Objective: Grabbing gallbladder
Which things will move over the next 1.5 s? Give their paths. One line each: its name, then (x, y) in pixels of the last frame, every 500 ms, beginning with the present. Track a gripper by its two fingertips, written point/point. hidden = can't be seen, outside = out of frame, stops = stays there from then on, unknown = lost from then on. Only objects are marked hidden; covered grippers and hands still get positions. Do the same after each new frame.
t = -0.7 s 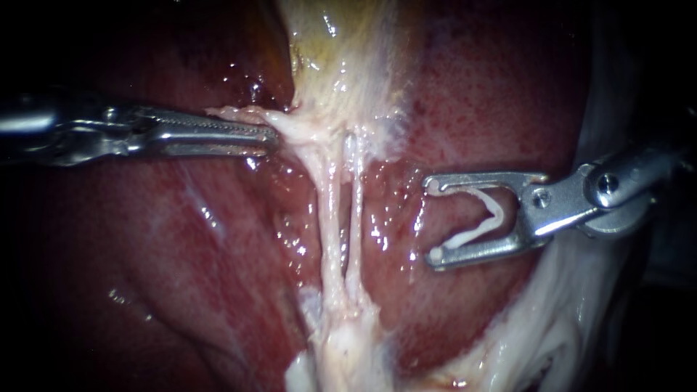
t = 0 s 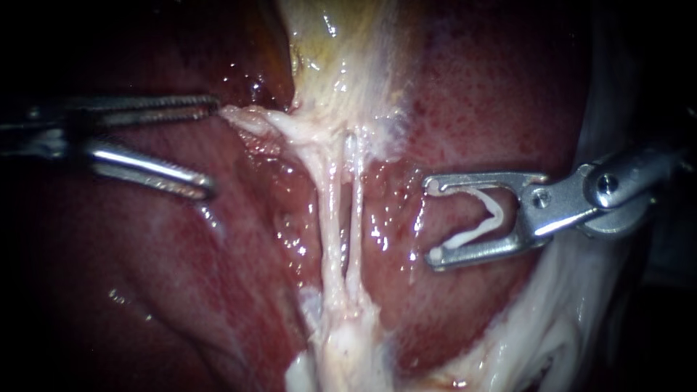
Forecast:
left gripper: (218, 105)/(211, 189) (254, 61)/(251, 170) (282, 107)/(277, 154) (268, 119)/(269, 130)

